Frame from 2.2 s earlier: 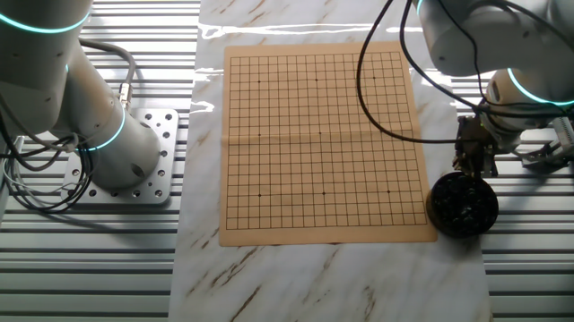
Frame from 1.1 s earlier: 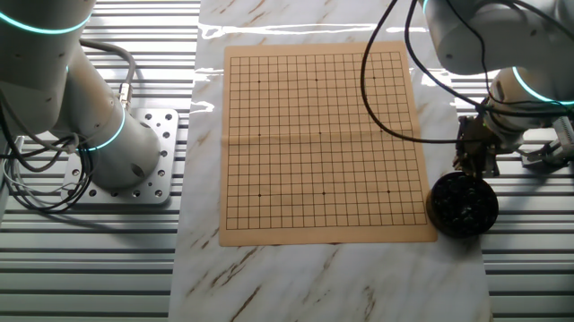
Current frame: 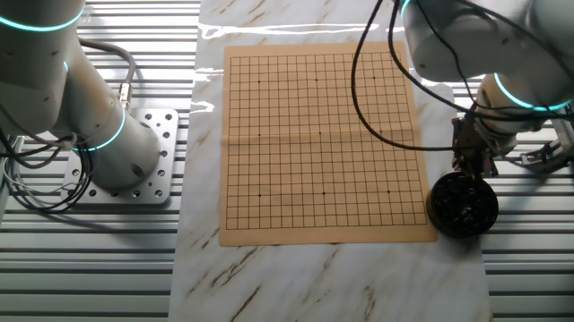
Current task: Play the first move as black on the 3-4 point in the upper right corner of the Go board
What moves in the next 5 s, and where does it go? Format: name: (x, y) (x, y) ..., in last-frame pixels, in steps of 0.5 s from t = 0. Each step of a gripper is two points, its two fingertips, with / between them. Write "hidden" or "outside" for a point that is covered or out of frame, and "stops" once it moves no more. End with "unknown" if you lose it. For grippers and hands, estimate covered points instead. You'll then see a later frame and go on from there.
black Go stone: (472, 175) (473, 176) (474, 177) (470, 175) (462, 172) (455, 162) (448, 149) (445, 143) (442, 136) (439, 128) (442, 123)
gripper: (457, 165)/(458, 166) (458, 165)/(458, 166) (458, 165)/(459, 166) (455, 165)/(456, 166) (447, 163)/(448, 164) (441, 155)/(441, 157) (436, 145)/(437, 147) (432, 136)/(432, 137) (429, 127)/(429, 129) (430, 125)/(431, 127) (433, 122)/(433, 124)

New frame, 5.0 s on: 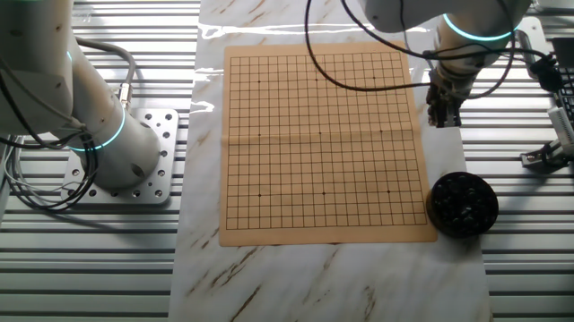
black Go stone: (442, 123) (442, 124) (442, 124) (443, 124) (444, 123) (445, 123) (445, 123) (445, 123) (442, 124) (438, 126) (432, 115)
gripper: (433, 122)/(433, 124) (432, 122)/(433, 124) (433, 122)/(433, 124) (433, 123)/(433, 124) (432, 123)/(433, 124) (432, 123)/(432, 124) (431, 123)/(432, 124) (431, 123)/(432, 124) (432, 123)/(432, 125) (426, 125)/(426, 126) (420, 115)/(421, 116)

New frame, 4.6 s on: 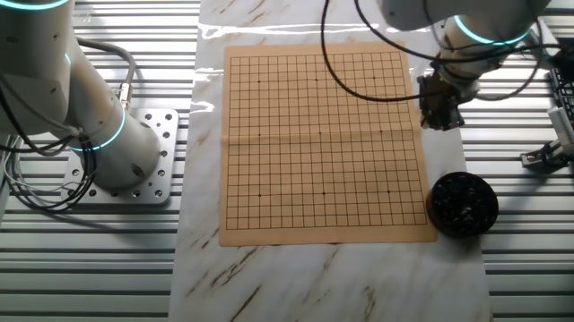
black Go stone: (438, 126) (430, 113) (417, 104) (412, 100) (406, 95) (400, 92) (395, 90) (391, 88) (389, 86) stops
gripper: (425, 124)/(425, 126) (419, 113)/(420, 115) (408, 106)/(409, 107) (400, 101)/(401, 102) (398, 96)/(398, 97) (392, 95)/(393, 96) (389, 92)/(389, 93) (386, 91)/(386, 92) (384, 90)/(384, 91) stops

